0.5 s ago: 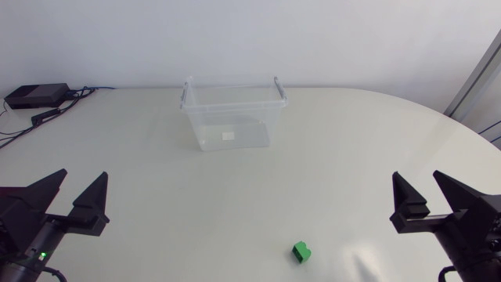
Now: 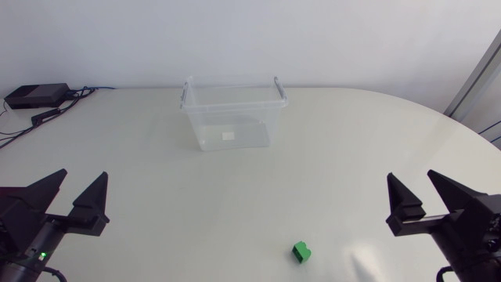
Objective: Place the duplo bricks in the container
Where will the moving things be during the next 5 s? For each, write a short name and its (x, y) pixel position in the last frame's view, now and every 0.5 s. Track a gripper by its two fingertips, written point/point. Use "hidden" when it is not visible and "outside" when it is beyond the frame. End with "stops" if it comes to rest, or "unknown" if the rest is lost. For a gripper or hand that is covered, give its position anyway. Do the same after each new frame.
green duplo brick: (301, 252) (301, 252) (301, 252) (301, 252) hidden hidden hidden hidden (301, 252) (301, 235) hidden
robot's right gripper: (383, 178)/(424, 175) (383, 178)/(425, 175) (383, 169)/(423, 162) (323, 211)/(356, 197) (299, 259)/(330, 239) (293, 266)/(323, 245) (289, 266)/(318, 247) (290, 265)/(311, 253) (296, 257)/(307, 251) (297, 245)/(304, 241) (293, 173)/(302, 171)

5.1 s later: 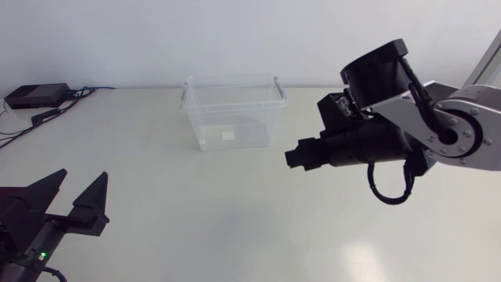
green duplo brick: hidden hidden hidden hidden hidden (245, 102) (241, 132) stops
robot's right gripper: (291, 161)/(300, 159) (274, 102)/(282, 101) (257, 83)/(265, 82) (248, 81)/(256, 81) (242, 81)/(249, 80) (237, 79)/(260, 77) (237, 82)/(266, 79) (262, 61)/(298, 59) (311, 72)/(355, 68) (376, 103)/(424, 98) (389, 147)/(434, 143)

